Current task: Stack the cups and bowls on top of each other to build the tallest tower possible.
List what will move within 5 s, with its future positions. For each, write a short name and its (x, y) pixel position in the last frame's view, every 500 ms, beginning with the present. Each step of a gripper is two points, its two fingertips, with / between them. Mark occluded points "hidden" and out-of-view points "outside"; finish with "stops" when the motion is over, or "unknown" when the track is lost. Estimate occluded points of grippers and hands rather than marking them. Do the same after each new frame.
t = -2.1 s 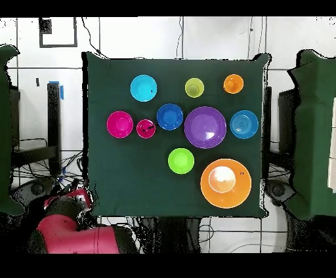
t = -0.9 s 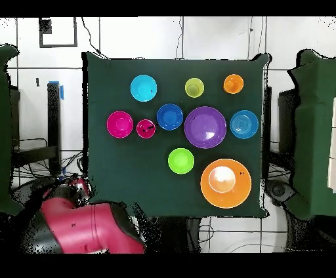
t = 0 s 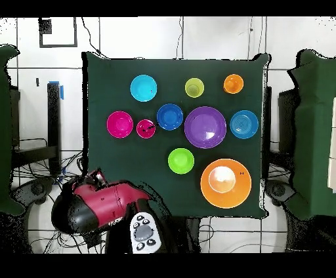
gripper: (86, 176)/(97, 170) (89, 187)/(98, 181) (95, 188)/(104, 182) (101, 180)/(110, 174) (104, 174)/(113, 169) (104, 168)/(112, 162) (99, 160)/(108, 154) (93, 148)/(102, 142) (91, 137)/(100, 132) (98, 135)/(107, 130) (102, 136)/(110, 130)

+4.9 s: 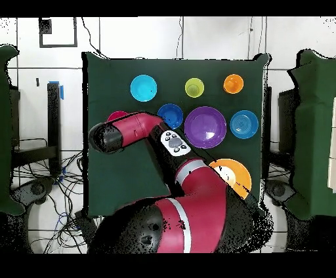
gripper: (101, 136)/(110, 130) (98, 138)/(106, 131) (89, 141)/(97, 134) (94, 147)/(101, 141) (96, 151)/(103, 145) (93, 154)/(100, 148) (94, 152)/(101, 146) (95, 144)/(103, 138) (93, 139)/(101, 132) (92, 140)/(100, 133) (94, 143)/(102, 137)

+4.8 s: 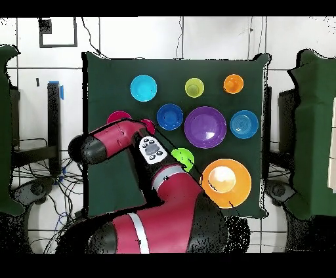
gripper: (93, 142)/(101, 136) (95, 143)/(103, 137) (99, 141)/(107, 135) (103, 137)/(112, 132) (103, 133)/(112, 128) (104, 132)/(112, 127) (104, 135)/(112, 130) (102, 136)/(111, 131) (104, 132)/(107, 130) (105, 127)/(106, 127) (105, 125)/(105, 125)

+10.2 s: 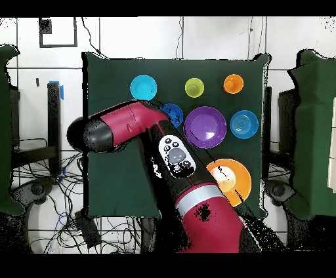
gripper: (108, 128)/(108, 128) (106, 129)/(106, 129) (105, 130)/(105, 130) (105, 130)/(105, 130) (105, 130)/(105, 130) (105, 130)/(105, 130) (105, 130)/(105, 130) (106, 128)/(106, 128) (108, 122)/(108, 122) (115, 121)/(115, 121) (124, 124)/(124, 124)

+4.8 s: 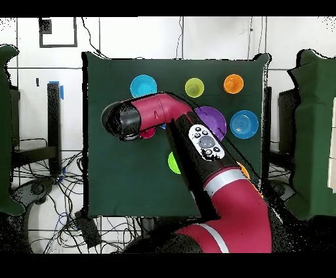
gripper: (123, 123)/(123, 123) (123, 128)/(123, 128) (123, 131)/(123, 131) (123, 132)/(123, 132) (123, 132)/(123, 132) (123, 132)/(123, 132) (123, 132)/(123, 132) (122, 133)/(122, 133) stops

